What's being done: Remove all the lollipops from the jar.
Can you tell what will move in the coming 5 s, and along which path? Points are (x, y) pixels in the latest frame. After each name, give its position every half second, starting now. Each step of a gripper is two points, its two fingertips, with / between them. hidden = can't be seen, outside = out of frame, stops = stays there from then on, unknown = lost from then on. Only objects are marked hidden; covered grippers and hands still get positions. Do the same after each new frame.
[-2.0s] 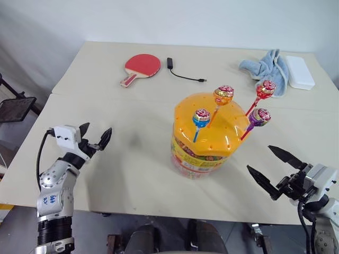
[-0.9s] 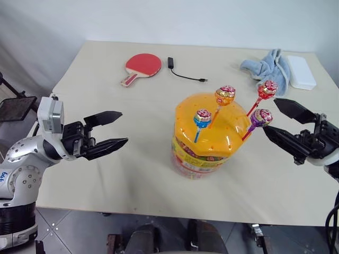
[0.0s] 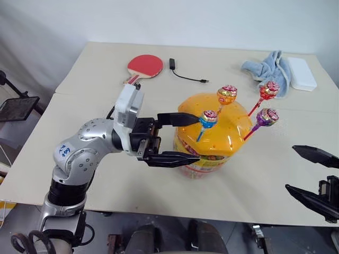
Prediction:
candy jar with orange lid: (209, 134) (210, 135) (177, 148) (162, 165) (184, 180) stops
blue lollipop: (207, 124) (206, 124) (145, 105) (127, 94) (149, 89) (112, 121) (66, 160) (67, 151) (64, 151) stops
orange lollipop: (222, 102) (222, 102) (150, 99) (131, 107) (171, 126) (169, 130) (167, 132) (167, 132) (167, 132) (167, 132) (167, 112)
purple lollipop: (263, 122) (261, 121) (154, 136) (101, 145) (133, 161) stops
red lollipop: (264, 95) (264, 95) (189, 136) (120, 173) (160, 214) (159, 209) stops
left gripper: (201, 120)/(201, 158) (207, 129)/(208, 139) (150, 112)/(152, 116) (138, 99)/(139, 102) (162, 94)/(162, 97) (122, 125)/(122, 128) (73, 164)/(74, 165) (47, 158)/(65, 167) (113, 114)/(119, 142) (164, 108)/(150, 143) (172, 107)/(163, 129)
right gripper: (292, 147)/(285, 185) (294, 143)/(288, 186) (296, 139)/(292, 184) (296, 136)/(288, 174) (295, 132)/(283, 164) (285, 135)/(277, 168) (273, 136)/(270, 170) (274, 135)/(271, 169) (299, 131)/(293, 170) (295, 140)/(288, 182) (293, 140)/(285, 179)

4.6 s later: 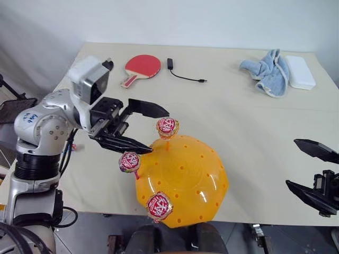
orange lollipop: (167, 132) (167, 107) (146, 60) (115, 111) (84, 161) (73, 183) stops
purple lollipop: (130, 165) (132, 163) (129, 165) (129, 165) (129, 165) (129, 165) (129, 165) (118, 156) (92, 133) (67, 111) (48, 150)
left gripper: (169, 114)/(153, 150) (172, 105)/(165, 123) (157, 72)/(157, 76) (119, 115)/(123, 120) (81, 158)/(88, 164) (64, 155)/(73, 170) (104, 136)/(98, 166) (131, 137)/(119, 170) (107, 124)/(101, 143) (83, 112)/(83, 116) (56, 151)/(58, 152)
right gripper: (293, 140)/(286, 180) (293, 139)/(284, 179) (287, 137)/(280, 176) (277, 141)/(274, 181) (266, 145)/(269, 186) (270, 145)/(275, 193) (270, 149)/(278, 200) (269, 141)/(276, 184) (262, 137)/(270, 183) (256, 134)/(265, 182) (252, 134)/(260, 179)

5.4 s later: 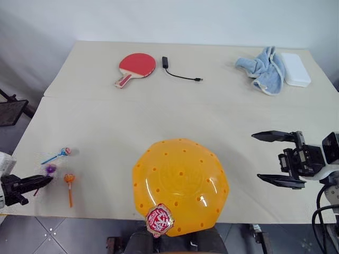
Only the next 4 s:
orange lollipop: (70, 185) (70, 185) hidden hidden hidden hidden (71, 184) (76, 180) (80, 176)
purple lollipop: (46, 177) (57, 171) hidden hidden hidden hidden (59, 169) stops
red lollipop: (157, 214) (157, 214) (159, 210) (160, 205) (128, 174) (95, 143) (49, 147) (54, 169) (58, 191)
left gripper: (50, 176)/(53, 178) (46, 148)/(50, 167) (105, 149)/(93, 186) (168, 179)/(137, 233) (135, 159)/(116, 193) (101, 139)/(95, 153) (56, 147)/(57, 151) (58, 149)/(64, 160) (60, 151)/(72, 168)
right gripper: (251, 135)/(257, 175) (264, 142)/(270, 182) (268, 147)/(275, 189) (270, 145)/(275, 188) (267, 142)/(271, 187) (265, 140)/(268, 185) (262, 139)/(261, 183) (262, 138)/(261, 178) (261, 138)/(260, 173)

